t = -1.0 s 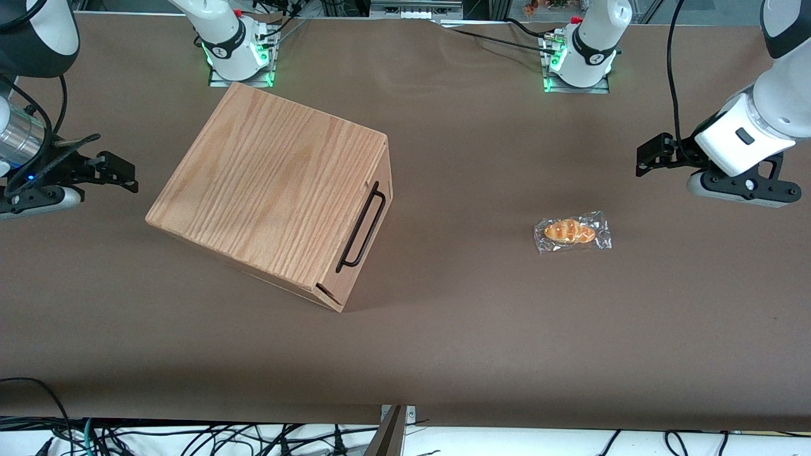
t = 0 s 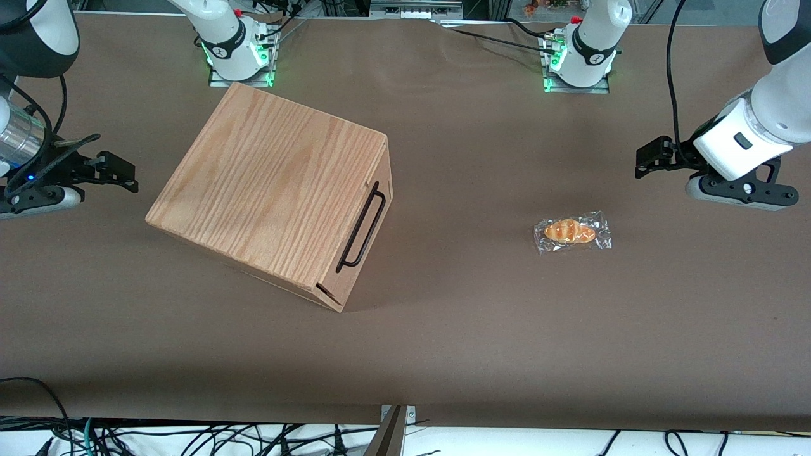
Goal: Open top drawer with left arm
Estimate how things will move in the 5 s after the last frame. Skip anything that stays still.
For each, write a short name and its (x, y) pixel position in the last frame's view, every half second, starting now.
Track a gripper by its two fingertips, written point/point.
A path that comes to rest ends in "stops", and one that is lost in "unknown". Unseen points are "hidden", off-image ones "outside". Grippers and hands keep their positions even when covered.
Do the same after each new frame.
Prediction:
wooden top drawer with black handle: (288, 203) (288, 203) (288, 203) (288, 203) (288, 203) (288, 203) (288, 203) (288, 203) (290, 203) (300, 207) (316, 214)
gripper: (639, 173)/(689, 180) (638, 171)/(688, 178) (616, 166)/(665, 176) (524, 150)/(565, 168) (415, 172)/(456, 185) (395, 209)/(435, 220) (376, 215)/(414, 227) (369, 218)/(406, 232) (372, 220)/(408, 236) (380, 228)/(416, 243) (395, 237)/(431, 251)

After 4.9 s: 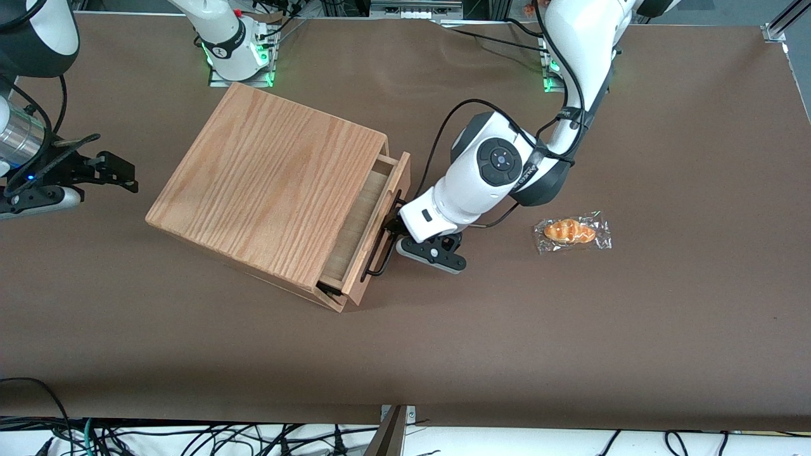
wooden top drawer with black handle: (313, 213) (329, 218) (350, 226) (355, 228) stops
gripper: (392, 236)/(429, 250) (407, 242)/(443, 255) (430, 252)/(467, 266) (439, 256)/(475, 269) (442, 256)/(479, 269) (477, 240)/(517, 253) (571, 203)/(618, 213) (626, 174)/(674, 178) (641, 155)/(690, 157) (645, 150)/(695, 154) unknown

